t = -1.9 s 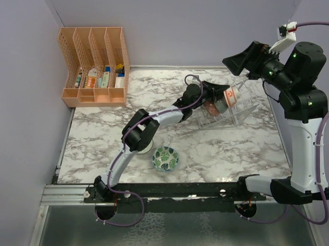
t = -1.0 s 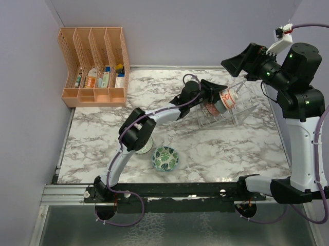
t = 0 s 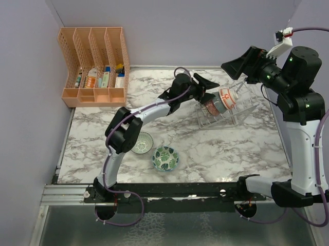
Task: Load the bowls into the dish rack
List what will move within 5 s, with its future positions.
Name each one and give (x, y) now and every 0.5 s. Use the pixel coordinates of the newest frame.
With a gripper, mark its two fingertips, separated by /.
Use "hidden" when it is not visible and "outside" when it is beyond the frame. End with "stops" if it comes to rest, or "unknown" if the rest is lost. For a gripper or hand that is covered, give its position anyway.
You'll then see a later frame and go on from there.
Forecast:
pale green patterned bowl: (141, 142) (141, 142) (141, 142) (141, 142) (140, 142) (137, 139) (158, 121) (198, 93) (227, 86) (236, 89) (240, 90)
robot's left gripper: (214, 94)/(218, 85) (197, 92)/(204, 81) (158, 112)/(170, 106) (146, 138)/(156, 136) (149, 141)/(156, 141) (151, 140)/(151, 140) (169, 121)/(170, 121) (204, 88)/(204, 88) (227, 77)/(227, 77) (234, 78)/(234, 78) (238, 80)/(238, 80)
robot's right gripper: (224, 64)/(239, 67) (223, 66)/(239, 68) (222, 69)/(237, 70) (217, 76)/(231, 78) (219, 77)/(233, 78) (219, 77)/(234, 78) (226, 64)/(240, 66) (230, 50)/(242, 52) (230, 47)/(241, 49) (229, 49)/(241, 50) (227, 53)/(241, 53)

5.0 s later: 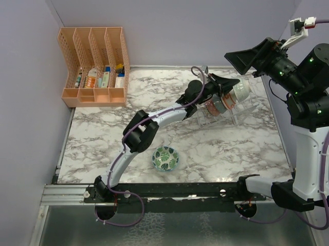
pale green patterned bowl: (241, 90) (241, 91) (240, 92) (239, 93) (235, 95) stops
robot's left gripper: (238, 80)/(238, 80) (238, 82)/(238, 82) (237, 82)/(237, 82) (236, 83)/(236, 82) (232, 88)/(232, 86) (229, 90)/(230, 87) (230, 92)/(233, 82) (229, 92)/(236, 80) (229, 91)/(238, 79) (230, 91)/(238, 79) (227, 92)/(237, 81)
robot's right gripper: (227, 53)/(241, 53) (227, 56)/(240, 56) (226, 57)/(241, 57) (225, 58)/(240, 58) (223, 60)/(238, 60) (222, 63)/(236, 63) (223, 64)/(237, 64) (223, 66)/(237, 66) (223, 67)/(237, 67) stops

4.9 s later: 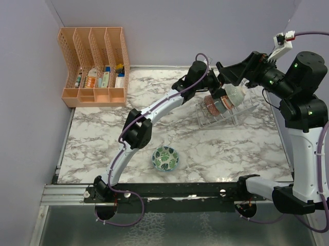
green leaf-pattern bowl: (166, 158) (166, 158) (166, 158) (166, 158) (165, 158) (164, 158) (173, 153) stops
robot's left gripper: (229, 92)/(238, 80) (222, 92)/(232, 82) (199, 95)/(213, 89) (178, 139)/(193, 143) (173, 160)/(182, 165) (173, 164)/(176, 166) (180, 156)/(181, 157) (210, 110)/(210, 110) (185, 139)/(190, 142) (182, 155)/(189, 161) (178, 162)/(182, 165)
robot's right gripper: (222, 68)/(236, 68) (222, 69)/(236, 69) (225, 65)/(239, 64) (229, 53)/(242, 54) (226, 54)/(238, 56) (228, 57)/(242, 57) (231, 57)/(245, 57) (237, 43)/(249, 44) (227, 56)/(239, 57) (225, 60)/(237, 61) (225, 61)/(237, 62)

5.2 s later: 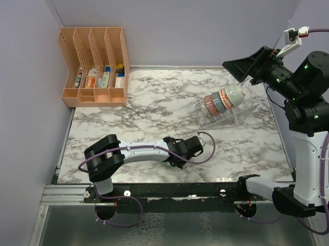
green leaf-pattern bowl: (172, 154) hidden (194, 103) (228, 85) (241, 76) (244, 84) (244, 87) (244, 91) (243, 92) stops
robot's left gripper: (179, 162)/(180, 163) (191, 151)/(191, 151) (203, 102)/(204, 102) (229, 78)/(229, 78) (239, 66)/(239, 66) (241, 73)/(241, 73) (242, 75)/(242, 75) (242, 80)/(242, 80) (241, 83)/(241, 81) (239, 84)/(240, 80) (233, 83)/(235, 78)
robot's right gripper: (225, 62)/(238, 63) (225, 63)/(238, 64) (235, 47)/(246, 48) (235, 44)/(245, 44) (233, 49)/(242, 47) (231, 53)/(241, 49) (230, 56)/(241, 52) (229, 58)/(241, 54) (228, 59)/(239, 56) (228, 60)/(239, 56) (227, 61)/(238, 58)

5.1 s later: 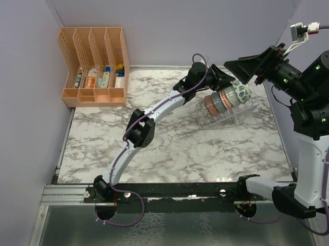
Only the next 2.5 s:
robot's left gripper: (232, 83)/(234, 79) (226, 79)/(230, 74) (219, 85)/(225, 81) (221, 86)/(229, 80) (211, 93)/(225, 87) (170, 79)/(189, 73)

